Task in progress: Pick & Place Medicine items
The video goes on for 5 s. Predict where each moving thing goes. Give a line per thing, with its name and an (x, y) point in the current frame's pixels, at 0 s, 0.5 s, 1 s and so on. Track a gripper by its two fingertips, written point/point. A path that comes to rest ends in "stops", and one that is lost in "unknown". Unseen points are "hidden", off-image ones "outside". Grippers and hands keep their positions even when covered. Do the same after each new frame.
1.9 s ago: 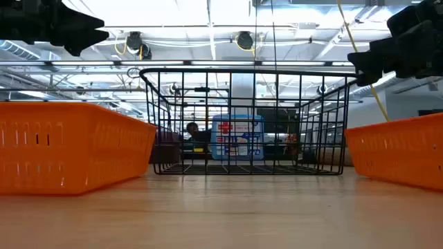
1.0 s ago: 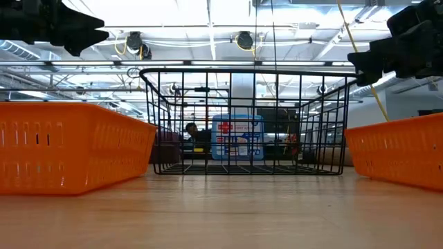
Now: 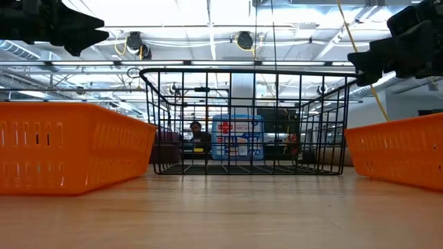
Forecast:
robot's right gripper: (367, 65)/(349, 74) (367, 66)/(349, 74) (367, 66)/(349, 74) (367, 66)/(349, 74) (357, 56)/(343, 67) (338, 38)/(333, 52) (323, 67)/(331, 74) (338, 129)/(357, 125) (360, 160)/(380, 156) (358, 161)/(375, 158) (356, 153)/(365, 152)

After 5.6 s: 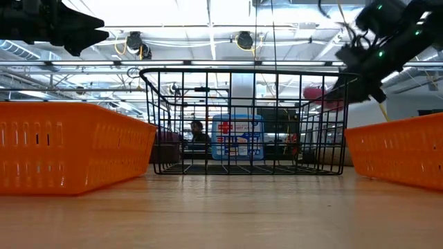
red bandage roll: (325, 98) (321, 58) (317, 18) (294, 2) (260, 4) (234, 29) (236, 31) (235, 23) (226, 8) (223, 2) (222, 2)
robot's left gripper: (111, 35)/(105, 24) (111, 35)/(105, 24) (111, 35)/(105, 24) (110, 21)/(104, 3) (164, 17)/outside (216, 27)/(214, 11) (227, 27)/(226, 15) (223, 7)/(223, 4) outside stops
robot's right gripper: (323, 98)/(328, 102) (313, 54)/(313, 61) outside/(304, 6) outside outside/(249, 7) (237, 39)/(237, 44) (238, 40)/(237, 44) (263, 47)/(265, 50) (256, 5)/(257, 20) outside/(247, 6) outside/(244, 5)

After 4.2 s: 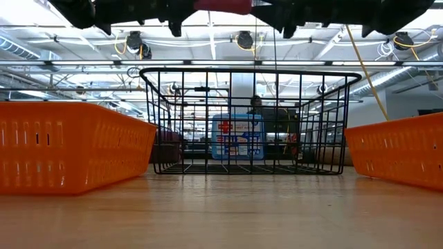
red bandage roll: (223, 3) (223, 2) (222, 2) (221, 7) (220, 16) (221, 23) hidden hidden (92, 35) (47, 98) (52, 119)
robot's left gripper: outside outside outside (209, 6)/outside (195, 3)/outside (225, 37)/(223, 23) (222, 37)/(223, 33) outside (87, 49)/(99, 42) (47, 132)/(64, 130) (65, 137)/(81, 137)
robot's right gripper: outside/(249, 11) outside/(247, 7) outside/(244, 5) (242, 7)/(242, 8) (242, 17)/(242, 18) (241, 21)/(242, 22) (242, 23)/(243, 26) (282, 12)/(280, 18) outside/(290, 3) outside outside

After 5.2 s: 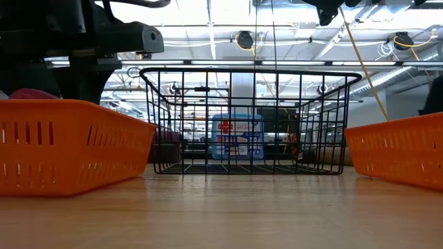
tan bandage roll: (334, 154) (334, 154) (334, 154) (334, 154) (334, 154) (338, 154) (339, 154) (316, 119) (305, 68) (295, 54) (282, 56)
orange plastic basket: (70, 147) (56, 147) (53, 147) stops
robot's left gripper: (58, 138)/(81, 138) (9, 127)/(58, 137) (123, 37)/(153, 26) outside outside outside outside outside outside (227, 23)/outside (253, 8)/outside
robot's right gripper: outside outside (323, 15)/(321, 20) (329, 93)/(331, 94) (343, 147)/(353, 144) (342, 156)/(349, 154) (341, 154)/(345, 154) (314, 109)/(315, 109) (304, 40)/(303, 43) (313, 53)/(310, 56) (297, 65)/(294, 67)

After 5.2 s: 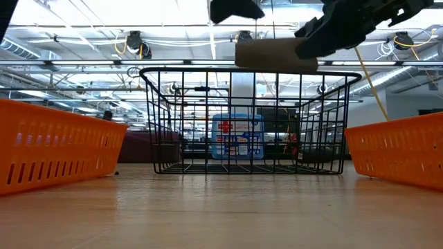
tan bandage roll: (276, 55) (269, 38) (262, 27) (255, 20) (242, 3) (200, 0) (143, 0) (101, 23) (77, 53) (49, 81) hidden
robot's left gripper: (264, 20)/outside (260, 30)/outside (256, 42)/(267, 10) (263, 38)/(269, 24) outside outside outside (112, 30)/(117, 24) (80, 72)/(87, 67) (60, 95)/(67, 92) (68, 140)/(78, 136)
robot's right gripper: (293, 55)/(289, 57) (282, 34)/(279, 36) (278, 28)/(275, 29) (278, 28)/(275, 30) (314, 17)/(306, 25) (328, 37)/(329, 40) (328, 50)/(331, 51) (328, 57)/(331, 56) stops

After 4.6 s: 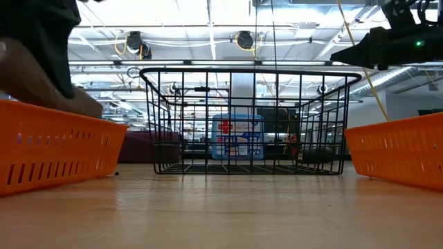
orange plastic basket: (53, 147) (57, 147) (61, 147) stops
robot's left gripper: (58, 104)/(66, 102) (66, 140)/(82, 135) (77, 141)/(106, 129) (100, 99)/(121, 87) (125, 33)/(138, 16) (153, 12)/(160, 3) (161, 22)/(163, 14) (134, 11)/outside (129, 9)/outside (130, 9)/outside (65, 20)/outside

